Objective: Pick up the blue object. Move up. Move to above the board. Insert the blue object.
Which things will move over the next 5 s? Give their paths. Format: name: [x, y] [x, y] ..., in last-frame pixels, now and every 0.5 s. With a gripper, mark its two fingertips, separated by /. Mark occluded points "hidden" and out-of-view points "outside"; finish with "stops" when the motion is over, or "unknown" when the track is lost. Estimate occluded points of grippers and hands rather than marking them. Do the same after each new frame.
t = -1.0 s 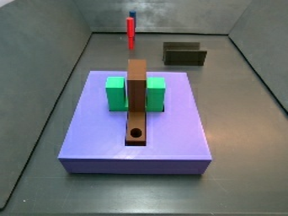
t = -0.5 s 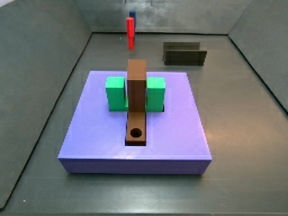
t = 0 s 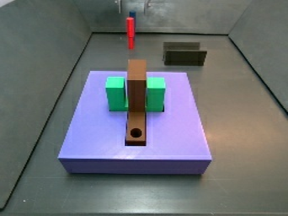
blue peg: [133, 25] [133, 25] [132, 25] [131, 25] [131, 24] [131, 4] hidden hidden hidden hidden hidden
gripper: [144, 14]/[121, 12] [143, 19]/[120, 16] [136, 18]/[126, 17] [136, 17]/[126, 16] [136, 16]/[126, 15] [136, 1]/[125, 0] outside outside outside outside outside

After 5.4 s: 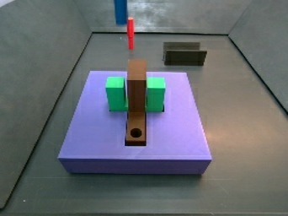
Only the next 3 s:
blue peg: [120, 2] [131, 40] [130, 81] [132, 92] [135, 104] [137, 109] [138, 115]
gripper: outside [148, 16]/[111, 18] [143, 69]/[112, 70] [143, 87]/[113, 88] [148, 93]/[119, 93] [146, 97]/[119, 98] [151, 111]/[125, 112]

